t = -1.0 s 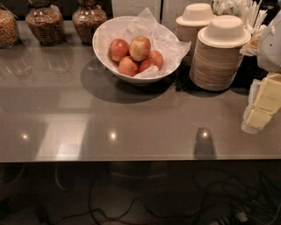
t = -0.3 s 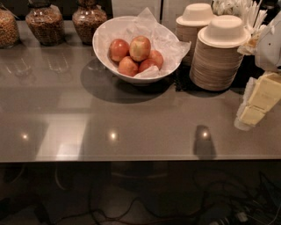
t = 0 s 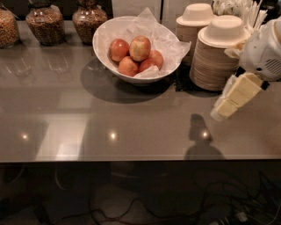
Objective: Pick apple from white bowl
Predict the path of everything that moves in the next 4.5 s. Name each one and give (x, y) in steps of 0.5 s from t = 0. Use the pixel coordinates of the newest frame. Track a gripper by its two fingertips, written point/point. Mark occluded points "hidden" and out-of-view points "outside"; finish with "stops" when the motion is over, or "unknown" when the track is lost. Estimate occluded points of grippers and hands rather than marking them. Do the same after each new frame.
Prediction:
red-yellow apple: (140, 48) (140, 48) (140, 48) (140, 48) (140, 48) (140, 48) (140, 48) (140, 48) (140, 48) (146, 46)
robot gripper: (216, 116)/(227, 52) (182, 94)/(202, 38) (159, 73)/(184, 18) (141, 65)/(163, 11) (127, 63)/(140, 16) (126, 63)/(138, 20) (130, 61)/(143, 27) (132, 61)/(145, 33) (133, 62)/(145, 35) (142, 59)/(153, 33)

